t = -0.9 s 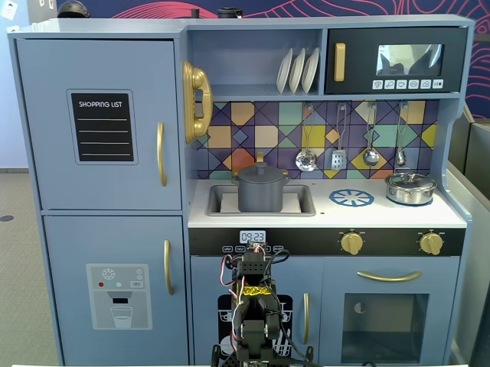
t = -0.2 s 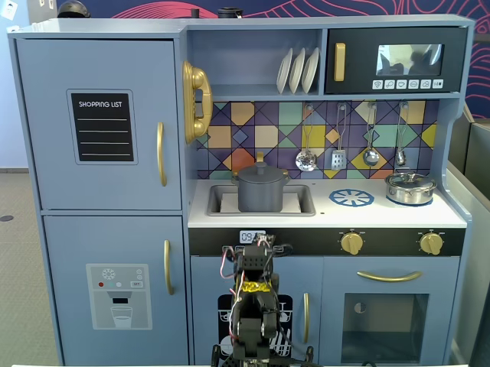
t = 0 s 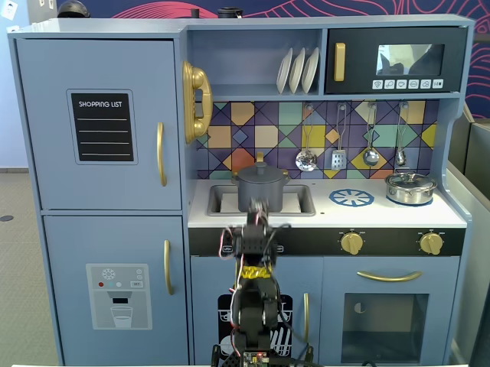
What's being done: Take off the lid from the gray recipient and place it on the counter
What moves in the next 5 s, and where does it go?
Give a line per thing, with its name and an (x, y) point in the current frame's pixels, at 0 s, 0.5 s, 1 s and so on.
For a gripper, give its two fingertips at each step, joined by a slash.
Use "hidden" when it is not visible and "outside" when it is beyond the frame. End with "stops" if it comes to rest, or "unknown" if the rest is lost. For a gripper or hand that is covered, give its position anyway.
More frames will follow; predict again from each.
gray pot lid: (260, 174) (260, 174) (260, 174) (261, 173) (261, 172) (265, 165) (321, 167) (338, 187) (340, 200) (341, 209) (341, 209)
black robot gripper: (260, 231)/(253, 231) (265, 175)/(247, 177) (269, 167)/(253, 167) (267, 166)/(254, 166) (265, 165)/(256, 165) (268, 158)/(261, 158) (323, 161)/(317, 159) (340, 182)/(334, 180) (343, 195)/(337, 193) (340, 201)/(332, 199) (312, 191)/(302, 187)

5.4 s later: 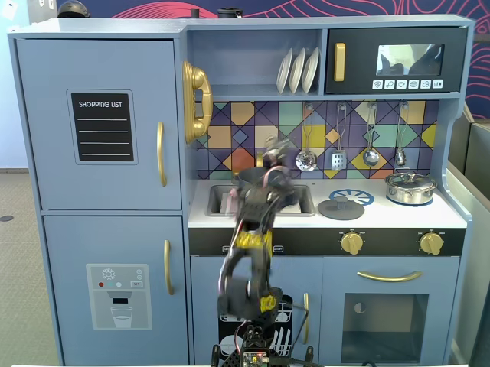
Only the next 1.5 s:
black robot gripper: (289, 182)/(279, 177) (259, 237)/(253, 237) (258, 265)/(254, 265) (258, 266)/(253, 266)

